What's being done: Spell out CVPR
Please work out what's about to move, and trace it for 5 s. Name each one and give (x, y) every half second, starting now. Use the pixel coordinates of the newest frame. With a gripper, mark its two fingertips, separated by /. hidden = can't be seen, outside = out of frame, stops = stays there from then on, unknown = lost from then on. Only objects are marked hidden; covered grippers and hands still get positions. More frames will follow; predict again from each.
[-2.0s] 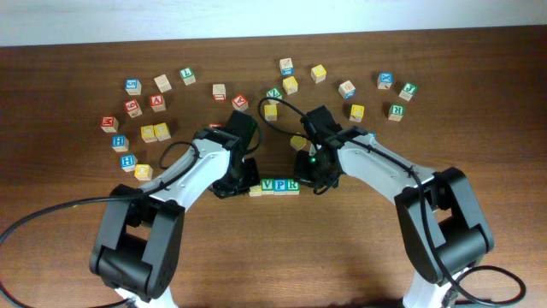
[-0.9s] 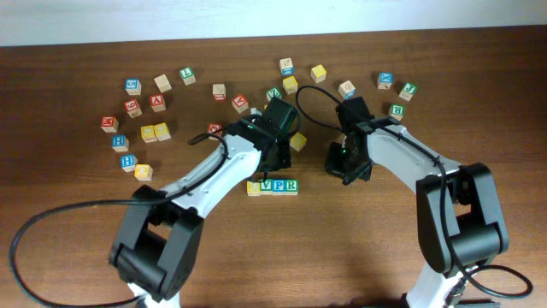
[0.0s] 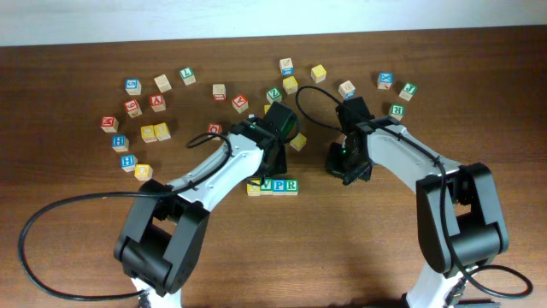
robot's left gripper: (266, 168)/(266, 168) (263, 174)/(263, 174) (262, 177)/(262, 177) (263, 176)/(263, 176) (224, 186)/(224, 186) (241, 186)/(241, 186) (227, 184)/(227, 184) (135, 172)/(178, 151) stops
robot's right gripper: (335, 174)/(338, 175) (335, 174)/(338, 175) (335, 174)/(338, 175) (335, 174)/(338, 175) (314, 185)/(315, 185) (297, 182)/(297, 182) (317, 180)/(319, 181) (372, 193)/(420, 195) (391, 208)/(441, 210) (389, 199)/(436, 197) (374, 184)/(418, 176)

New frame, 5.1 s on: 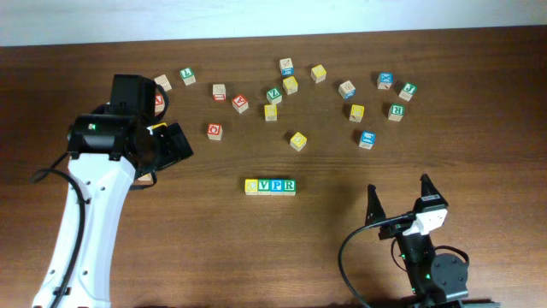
robot's left gripper: (136, 171)/(179, 150) (136, 171)/(179, 150) (136, 171)/(179, 150) (136, 171)/(179, 150) (136, 170)/(180, 149) (153, 200)/(198, 199) (149, 193)/(194, 195) (142, 195)/(188, 195) (131, 198)/(178, 194) stops

